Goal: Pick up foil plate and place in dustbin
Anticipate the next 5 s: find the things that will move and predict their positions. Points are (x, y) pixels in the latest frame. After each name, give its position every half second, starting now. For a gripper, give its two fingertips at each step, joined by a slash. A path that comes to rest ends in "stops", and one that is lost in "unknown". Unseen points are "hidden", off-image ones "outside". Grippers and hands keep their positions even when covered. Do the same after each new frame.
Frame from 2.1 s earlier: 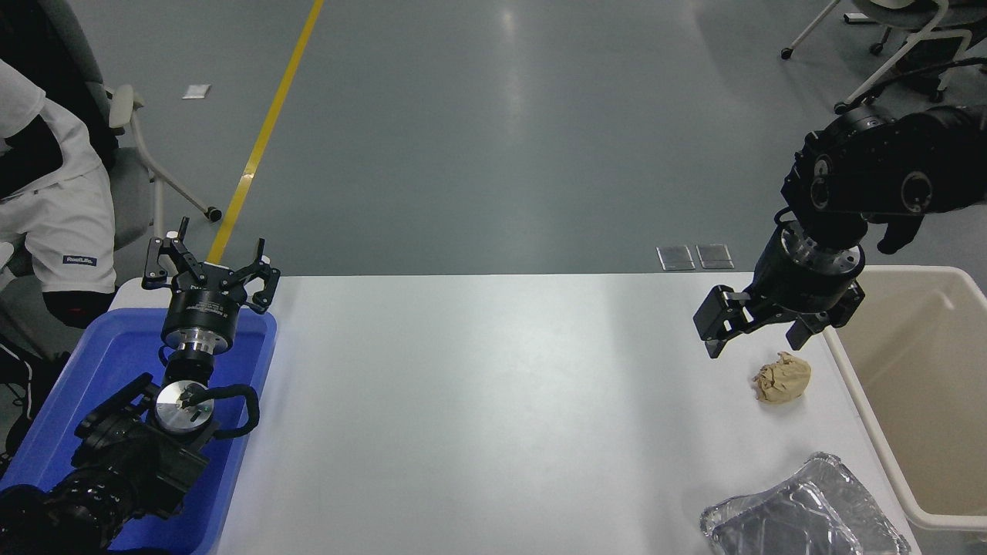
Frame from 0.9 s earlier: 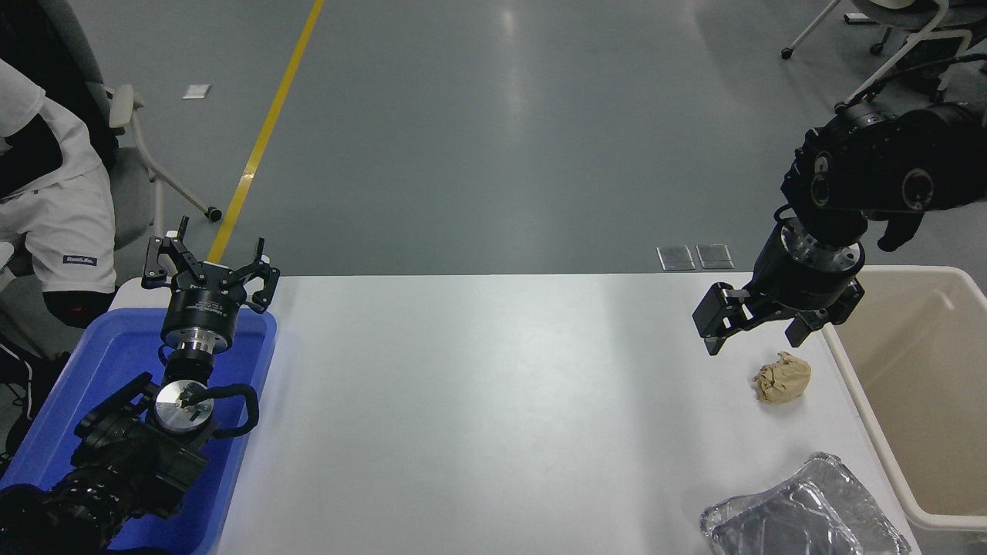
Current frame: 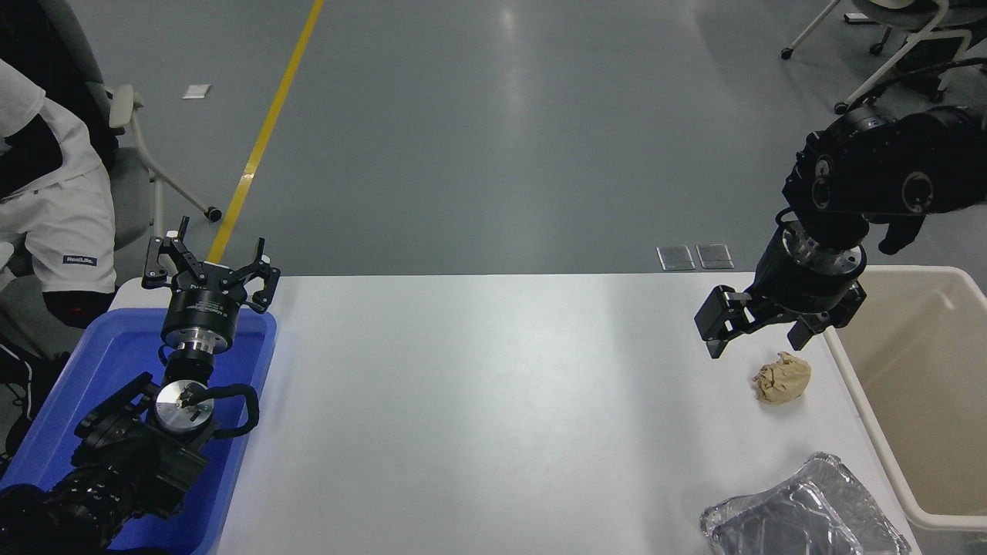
silver foil plate: (805, 529) (805, 529) (805, 529) (805, 529) (805, 529) (805, 529) (805, 529) (805, 529) (805, 529) (805, 522) (802, 507)
robot's right gripper: (719, 349)/(794, 343) (722, 356)/(798, 351) (737, 380)/(808, 367) (773, 433)/(843, 418) (780, 460)/(844, 443) (822, 502)/(884, 479) (824, 511)/(886, 493) (831, 508)/(893, 490) (823, 503)/(879, 488) (868, 503)/(868, 503) (872, 517)/(872, 517)

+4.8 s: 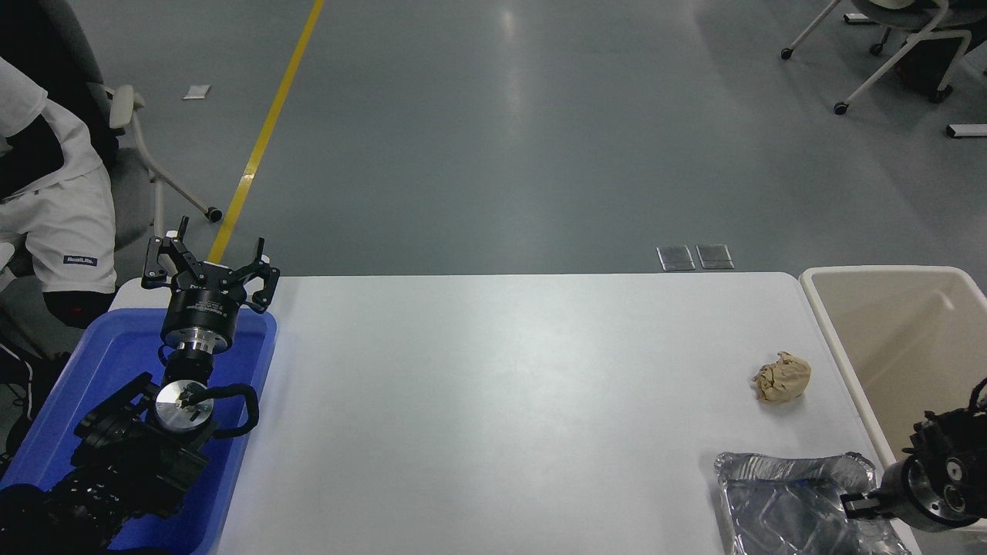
silver foil plate: (805, 512) (796, 498) (796, 459) (806, 421) (797, 331) (791, 264) (809, 242) (877, 231) (932, 230) (956, 253) (969, 279)
robot's right gripper: (872, 514)/(872, 514) (867, 508)/(867, 508) (868, 470)/(868, 470) (885, 414)/(885, 414) (879, 321)/(879, 321) (877, 244)/(877, 244) (898, 235)/(898, 235) (981, 237)/(981, 237) outside outside outside

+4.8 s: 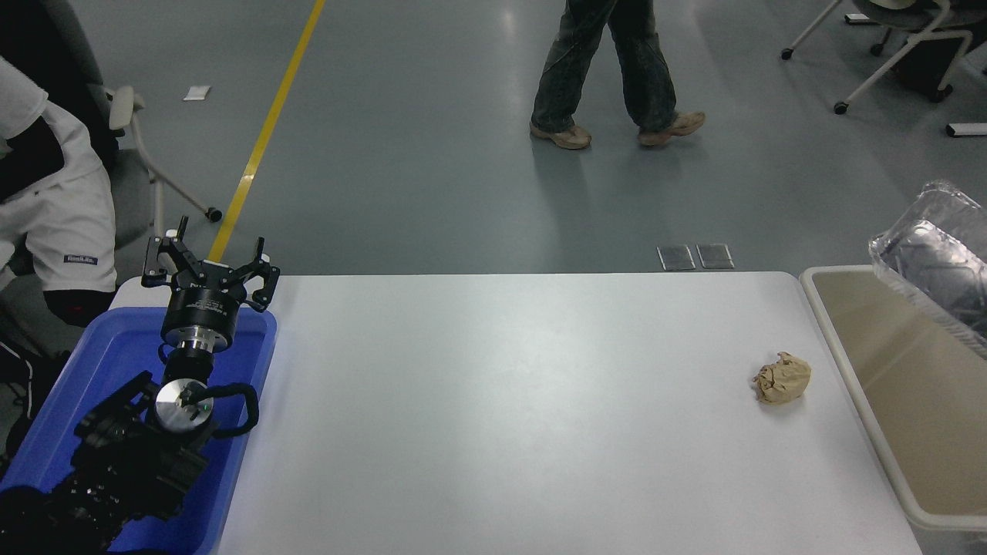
silver foil plate: (967, 274) (974, 289) (980, 304) (976, 324) (971, 342) (951, 361) (930, 375) hidden hidden hidden hidden
robot's right gripper: outside outside outside outside outside outside outside outside outside (915, 338)/(966, 387) (836, 353)/(898, 385)

